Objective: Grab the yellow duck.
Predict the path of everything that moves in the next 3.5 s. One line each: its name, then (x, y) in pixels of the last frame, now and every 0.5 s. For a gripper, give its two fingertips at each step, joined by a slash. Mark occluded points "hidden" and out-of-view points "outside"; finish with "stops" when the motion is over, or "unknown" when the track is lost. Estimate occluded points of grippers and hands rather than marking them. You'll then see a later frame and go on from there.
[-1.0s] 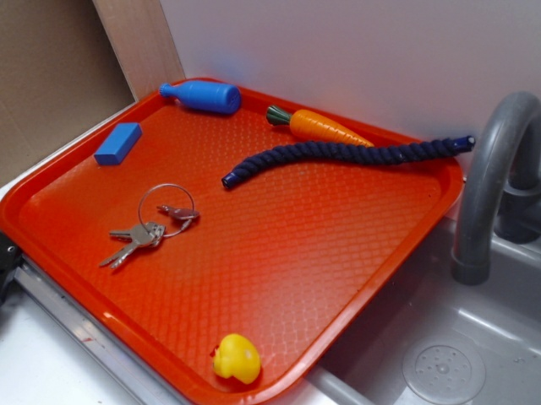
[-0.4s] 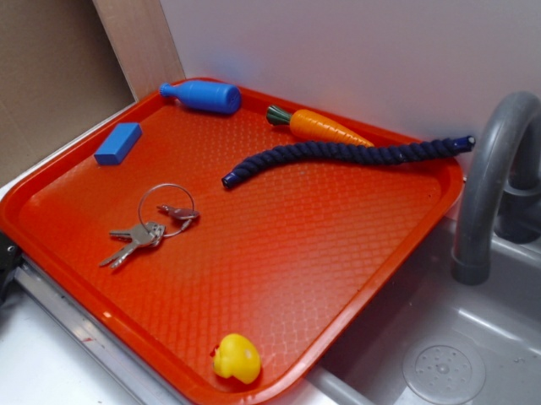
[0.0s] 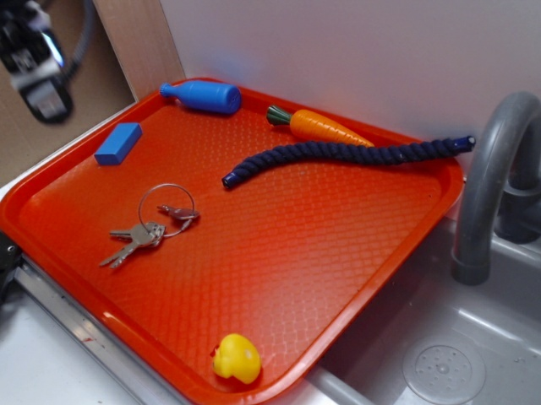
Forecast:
yellow rubber duck: (237, 359) (237, 359) (237, 359) (238, 360) (238, 365) (227, 366) (200, 349) (146, 200)
black robot gripper: (52, 115)/(0, 148) (196, 172)/(152, 236) (235, 259)/(179, 311) (233, 325)/(172, 369) (263, 350)/(209, 390) (255, 357)/(209, 388) (228, 343)/(182, 375) (166, 189)/(133, 219)

